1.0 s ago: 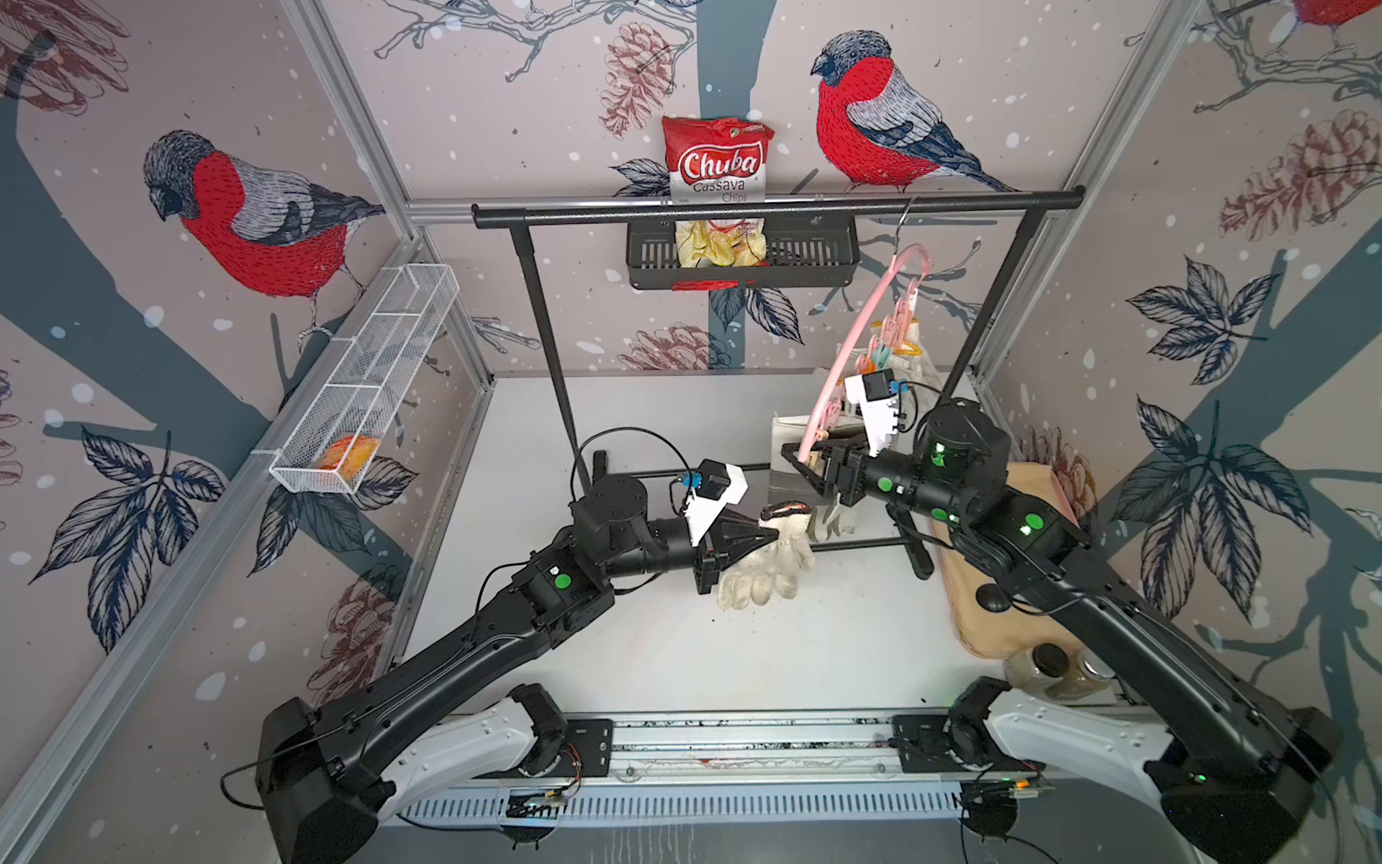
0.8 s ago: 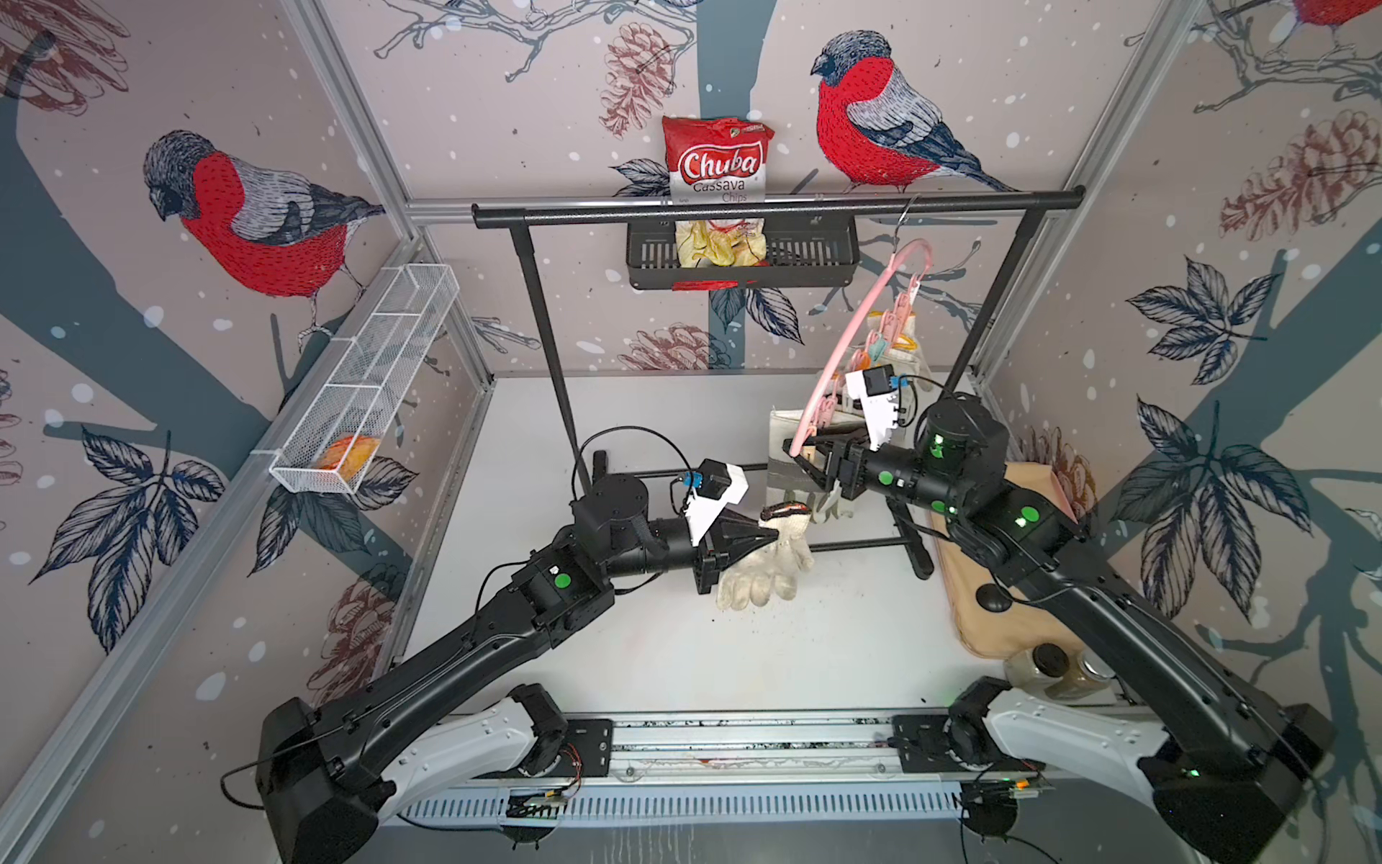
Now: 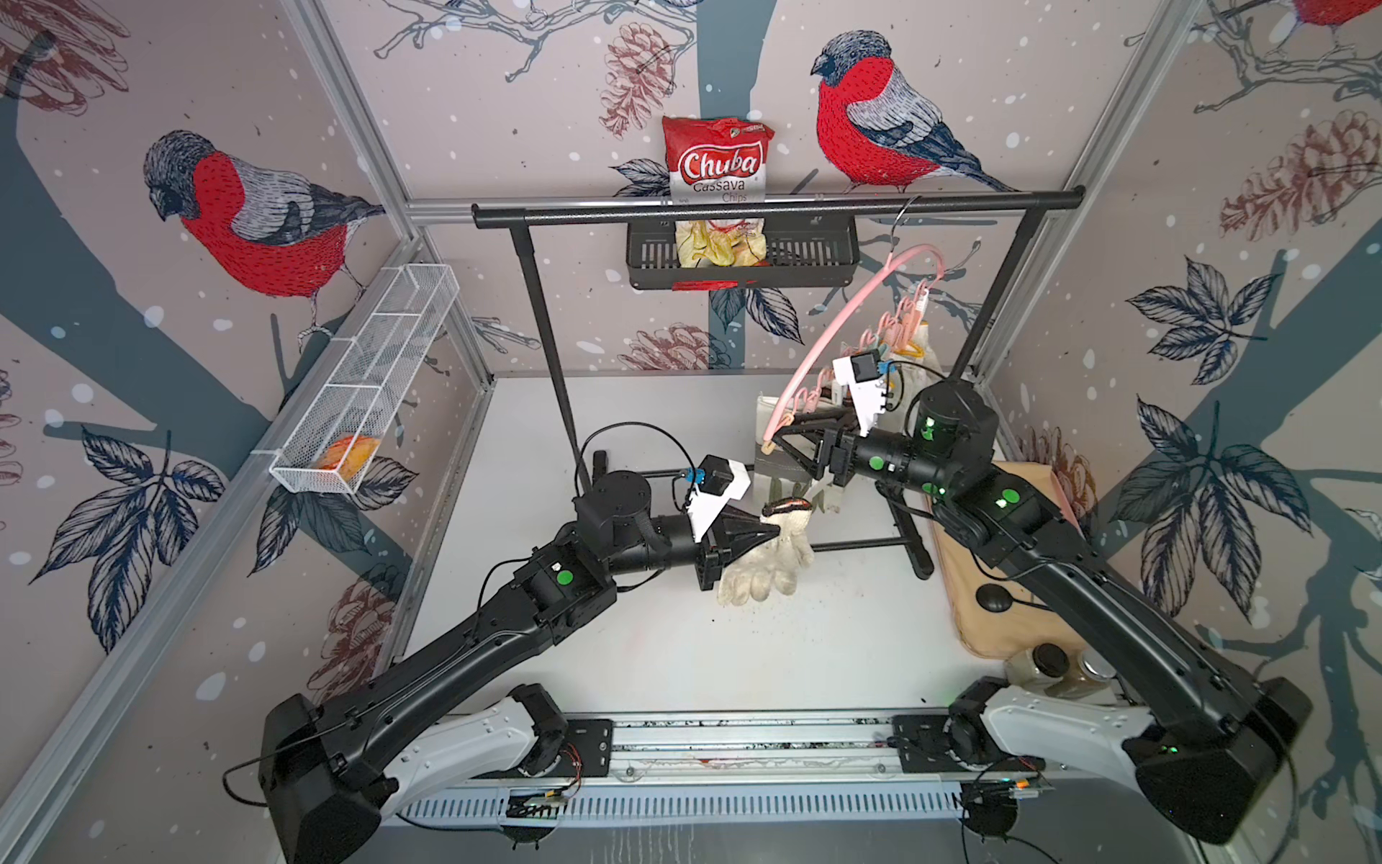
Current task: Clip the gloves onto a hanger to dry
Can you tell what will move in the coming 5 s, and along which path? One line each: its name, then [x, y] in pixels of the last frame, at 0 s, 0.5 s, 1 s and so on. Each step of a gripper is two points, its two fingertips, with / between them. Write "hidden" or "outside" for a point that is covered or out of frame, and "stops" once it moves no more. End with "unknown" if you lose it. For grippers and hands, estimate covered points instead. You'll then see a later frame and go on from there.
cream work glove: [767, 555] [766, 555] [765, 555] [764, 555] [764, 553] [764, 553] [755, 533] [743, 508] [744, 507] [749, 501] [751, 496]
robot's left gripper: [777, 528]/[778, 529] [777, 528]/[778, 529] [775, 529]/[776, 530] [775, 530]/[776, 532] [777, 528]/[778, 530] [777, 528]/[777, 530] [766, 512]/[767, 514] [751, 475]/[752, 476] [756, 476]/[757, 477] [760, 466]/[762, 467] [763, 459]/[765, 460]

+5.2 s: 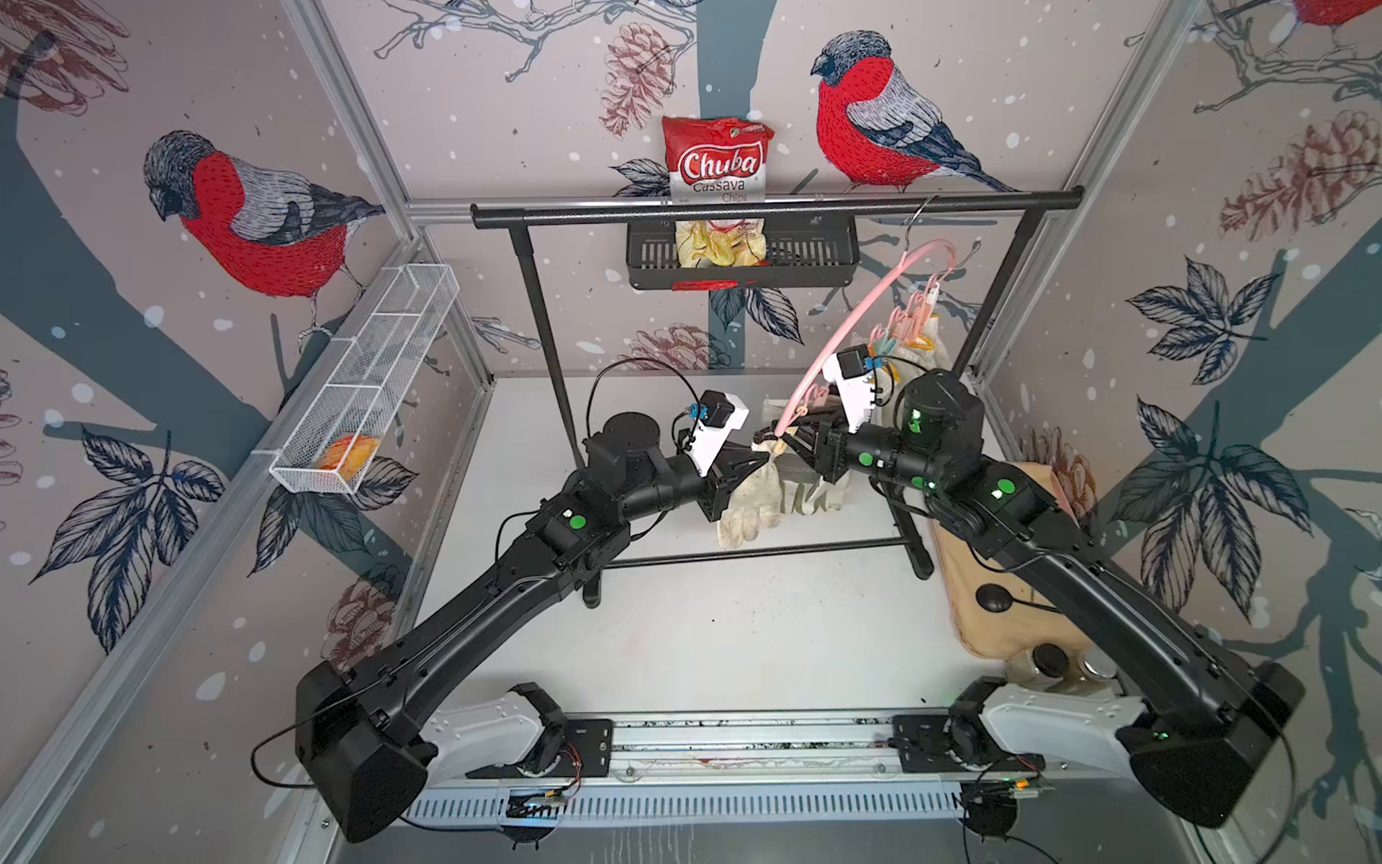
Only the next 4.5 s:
cream work glove: [751, 495] [760, 495] [790, 497] [806, 500] [818, 497] [840, 501] [844, 510] [863, 507] [890, 510] [896, 505]
pink clip hanger: [868, 339] [866, 341] [877, 343] [882, 345] [879, 350] [883, 352] [883, 356] [894, 356] [907, 352] [909, 350]
robot's left gripper: [766, 454]/[767, 455] [767, 458]/[768, 460] [733, 442]/[765, 479] [632, 427]/[693, 455] [545, 473]/[611, 472] [514, 530]/[572, 517] [515, 525]/[571, 512] [525, 508]/[579, 497] [538, 489]/[589, 486] [535, 489]/[586, 484]
robot's right gripper: [774, 425]/[781, 421] [774, 427]/[791, 416] [787, 434]/[816, 417] [832, 485]/[868, 464] [935, 469]/[988, 489] [975, 500]/[1019, 538] [923, 503]/[971, 513] [908, 499]/[955, 505] [906, 485]/[957, 489] [908, 481]/[960, 485]

